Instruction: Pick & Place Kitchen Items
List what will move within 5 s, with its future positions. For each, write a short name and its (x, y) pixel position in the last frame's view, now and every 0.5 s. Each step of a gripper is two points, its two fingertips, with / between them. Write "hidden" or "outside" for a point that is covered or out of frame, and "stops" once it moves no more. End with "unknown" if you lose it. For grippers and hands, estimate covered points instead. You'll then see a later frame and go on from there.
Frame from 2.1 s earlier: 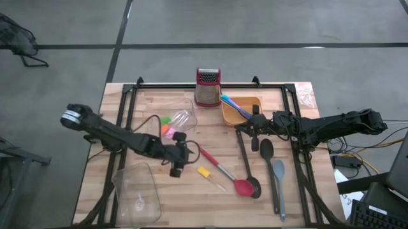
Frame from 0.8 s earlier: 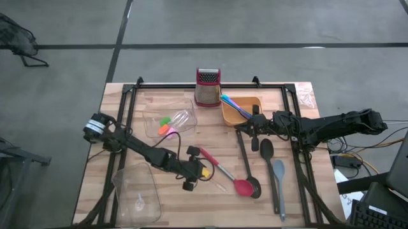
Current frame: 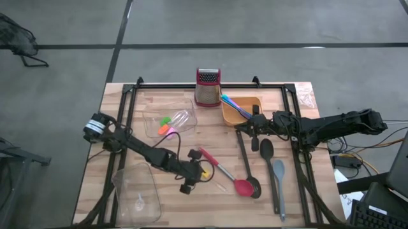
robot's left gripper: (206, 172)/(203, 180) (204, 166)/(202, 175) (206, 166)/(203, 176) (204, 170)/(202, 176) (203, 174)/(203, 174) (208, 174)/(207, 177) (210, 170)/(207, 179) (206, 172)/(204, 177) (207, 176)/(207, 176) (200, 170)/(200, 170) (196, 160)/(195, 165)

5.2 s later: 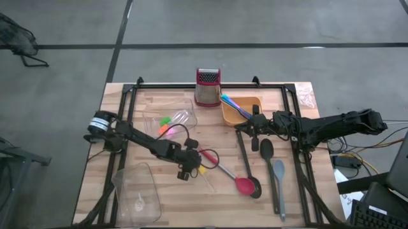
robot's left gripper: (199, 158)/(196, 166) (202, 162)/(198, 170) (196, 173)/(193, 180) (200, 168)/(197, 175) (201, 161)/(199, 167) (202, 163)/(199, 170) (203, 165)/(200, 171) (199, 170)/(199, 171) (200, 171)/(200, 171) (205, 172)/(204, 173) (214, 173)/(211, 181)

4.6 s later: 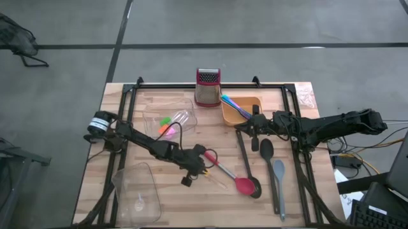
yellow basting brush with clear handle: (212, 177) (212, 177) (211, 175) (210, 174) (208, 171) (207, 169) (207, 169) (207, 168) (208, 165) stops
robot's left gripper: (207, 172)/(206, 173) (214, 173)/(211, 181) (212, 177)/(211, 178) (210, 171)/(210, 171) (202, 167)/(202, 167) (200, 161)/(198, 167) (198, 158)/(196, 168) (197, 159)/(195, 168) (194, 164)/(194, 166) stops

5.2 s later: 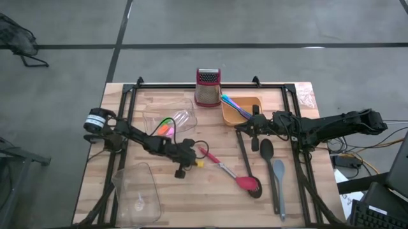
robot's left gripper: (197, 164)/(197, 164) (198, 162)/(198, 162) (204, 157)/(204, 159) (218, 159)/(217, 168) (224, 163)/(223, 171) (223, 161)/(222, 169) (223, 162)/(222, 167) (224, 162)/(223, 167) stops

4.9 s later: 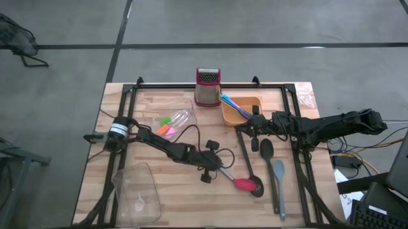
yellow basting brush with clear handle: (208, 163) (204, 159) hidden (174, 119) (175, 120) (174, 123) stops
red spoon with steel shaft: (228, 172) (228, 172) (228, 172) (228, 172) (228, 172) (228, 172) (228, 172) (228, 172) (227, 172) (225, 171) (217, 170)
robot's left gripper: (222, 164)/(222, 164) (217, 159)/(217, 159) (197, 134)/(197, 134) (183, 111)/(183, 111) (182, 110)/(182, 111) (184, 116)/(184, 117) (193, 137)/(193, 145) (211, 151)/(209, 159) (221, 164)/(218, 172) (219, 167)/(218, 171) (213, 167)/(211, 169)

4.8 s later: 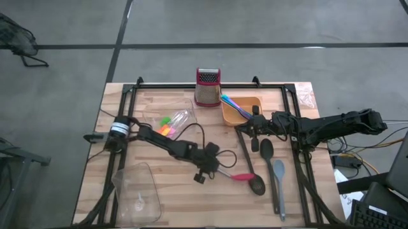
red spoon with steel shaft: (224, 170) (206, 170) (174, 182) (149, 184) (147, 192) (152, 189) (156, 187) (156, 187) (157, 186) (158, 185) (158, 181)
robot's left gripper: (217, 167)/(216, 169) (199, 163)/(198, 166) (169, 176)/(168, 178) (145, 179)/(144, 181) (143, 184)/(142, 187) (147, 184)/(146, 186) (150, 180)/(150, 182) (150, 180)/(149, 183) (150, 180)/(150, 182) (152, 178)/(151, 181) (153, 177)/(152, 181)
robot's right gripper: (234, 128)/(234, 128) (234, 128)/(234, 128) (234, 128)/(234, 128) (234, 128)/(234, 128) (234, 128)/(234, 128) (233, 124)/(233, 124) (217, 161)/(217, 161) (197, 189)/(194, 183) (196, 202)/(190, 194) (188, 203)/(184, 198) (184, 200)/(184, 200)

